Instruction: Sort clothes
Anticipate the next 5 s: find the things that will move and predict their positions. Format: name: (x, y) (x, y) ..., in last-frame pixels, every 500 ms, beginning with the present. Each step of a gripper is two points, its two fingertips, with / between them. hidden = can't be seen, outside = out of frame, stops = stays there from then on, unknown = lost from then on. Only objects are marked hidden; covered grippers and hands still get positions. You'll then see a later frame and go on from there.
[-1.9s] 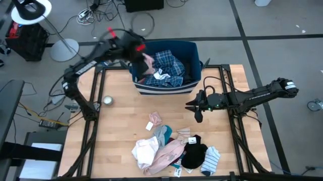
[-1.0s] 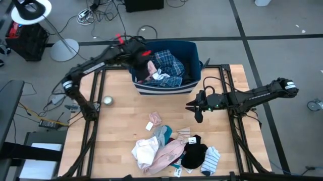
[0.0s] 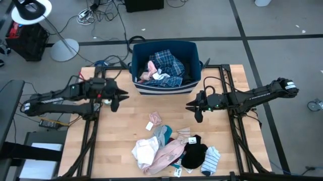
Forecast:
small pink underwear with tag: (155, 119) (155, 119) (155, 119) (155, 119) (155, 119) (153, 107) (151, 87) (151, 73) (157, 71) (164, 68) (164, 69)
robot's left gripper: (128, 93)/(129, 97) (133, 102)/(133, 106) (133, 111)/(133, 115) stops
robot's right gripper: (185, 108)/(186, 105) (186, 113)/(186, 110) (179, 124)/(180, 120) (160, 124)/(161, 119) (154, 122)/(155, 115) (154, 111)/(155, 111) (150, 91)/(150, 91) (155, 62)/(155, 61) (162, 73)/(164, 71) (161, 73)/(166, 69) (169, 70)/(174, 65)

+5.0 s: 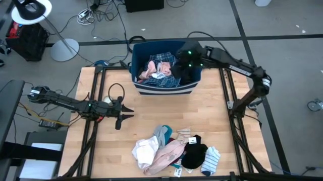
white garment: (145, 151) (145, 151) (145, 151) (145, 151) (145, 151) (145, 152) (145, 152) (150, 134) (159, 97) (163, 71) (170, 63)
robot's left gripper: (134, 112)/(134, 116) (134, 112)/(134, 116) (134, 112)/(134, 116) (134, 112)/(134, 116) (134, 113)/(134, 116) (134, 112)/(134, 116) (134, 112)/(134, 116) (134, 112)/(134, 116) (134, 114)/(134, 118) (140, 119)/(139, 123) (152, 121)/(152, 125)
robot's right gripper: (169, 70)/(174, 65) (159, 104)/(162, 96) (150, 131)/(150, 124) (148, 137)/(148, 130) (148, 138)/(149, 132) (148, 146)/(150, 139) (148, 147)/(149, 141) (155, 128)/(155, 128) (159, 89)/(159, 89) (171, 50)/(171, 50) (177, 45)/(178, 44)

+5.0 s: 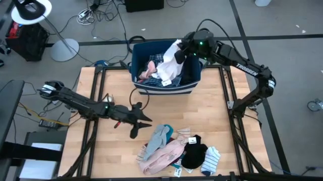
grey garment: (157, 141) (157, 141) (157, 141) (157, 141) (157, 131) (156, 109) (154, 81) (152, 66) (153, 70) stops
teal sock: (167, 135) (167, 135) (167, 135) (167, 135) (167, 132) (166, 124) (166, 121) stops
robot's left gripper: (152, 121)/(152, 125) (151, 126)/(151, 130) (154, 130)/(155, 134) (159, 133)/(160, 137) (157, 126)/(157, 127) (156, 103)/(156, 103) (154, 68)/(154, 68) (151, 54)/(151, 55) (149, 61)/(151, 65) (141, 72)/(142, 77) (130, 91)/(131, 96)
robot's right gripper: (177, 45)/(178, 44) (188, 70)/(191, 66) (195, 87)/(198, 82) (195, 106)/(198, 100) (190, 124)/(193, 118) (185, 132)/(189, 127) (183, 132)/(185, 128) (182, 130)/(184, 127) (181, 131)/(183, 127) (178, 127)/(179, 124) (173, 127)/(175, 123)

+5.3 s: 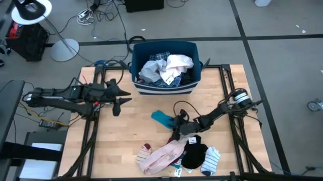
teal sock: (164, 119) (152, 115) (154, 95) (156, 69) (161, 64) stops
robot's left gripper: (131, 94)/(132, 98) (132, 94)/(133, 98) (132, 94)/(133, 99) (132, 95)/(133, 99) (133, 96)/(134, 100) (134, 96)/(136, 101) (135, 104)/(136, 108) (142, 120)/(143, 125) (152, 135)/(152, 140) (163, 147)/(164, 151) (162, 148)/(162, 148)
robot's right gripper: (167, 124)/(169, 120) (153, 116)/(153, 116) (154, 93)/(154, 93) (162, 60)/(162, 60) (165, 72)/(166, 72) (164, 67)/(166, 66) (174, 72)/(177, 68) (183, 96)/(185, 90) (192, 124)/(194, 118) (194, 140)/(196, 135) (189, 147)/(192, 142)

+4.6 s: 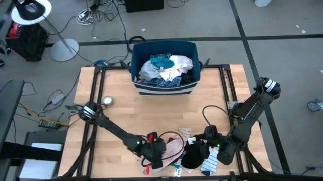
long pale pink garment: (164, 157) (165, 153) (160, 127) (159, 87) (158, 70) (158, 73) stops
striped sock with maroon toe: (144, 154) (144, 153) (150, 136) stops
robot's left gripper: (163, 147)/(164, 152) (162, 146)/(162, 146) (158, 122)/(158, 122) (158, 74)/(158, 74) (158, 63)/(158, 63) (164, 74)/(165, 75) (163, 68)/(165, 70) (151, 73)/(153, 77) (140, 104)/(142, 108) (137, 121)/(138, 125) (136, 131)/(136, 136)
robot's right gripper: (193, 142)/(195, 137) (189, 148)/(191, 143) (187, 149)/(190, 144) (186, 148)/(189, 143) (185, 147)/(188, 141) (182, 145)/(184, 140) (181, 144)/(184, 139) (181, 145)/(184, 140) (179, 147)/(182, 141) (168, 147)/(169, 140) (157, 141)/(159, 136)

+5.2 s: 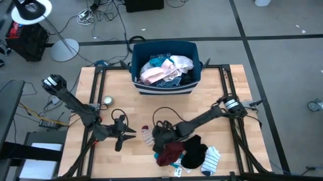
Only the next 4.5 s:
striped sock with maroon toe: (149, 136) (148, 132) (155, 107) (162, 82) (166, 72) stops
beige striped sock: (182, 135) (182, 135) (182, 135) (182, 135) (182, 135) (182, 135) (182, 135) (182, 135) (182, 132) (180, 128)
maroon garment: (171, 151) (171, 151) (171, 151) (171, 151) (171, 151) (171, 151) (171, 151) (171, 151) (169, 145) (170, 109)
robot's left gripper: (136, 132)/(136, 136) (136, 131)/(136, 135) (136, 131)/(136, 135) (138, 127)/(138, 130) (141, 121)/(141, 124) (149, 122)/(149, 126) (165, 135)/(165, 139) (170, 141)/(170, 145) (169, 135)/(169, 136) (169, 103)/(169, 103)
robot's right gripper: (153, 140)/(156, 135) (155, 132)/(155, 132) (157, 93)/(157, 93) (165, 67)/(165, 67) (174, 69)/(178, 64) (193, 84)/(198, 78) (202, 110)/(205, 104) (199, 125)/(203, 120) (195, 129)/(200, 124) (193, 127)/(197, 123)

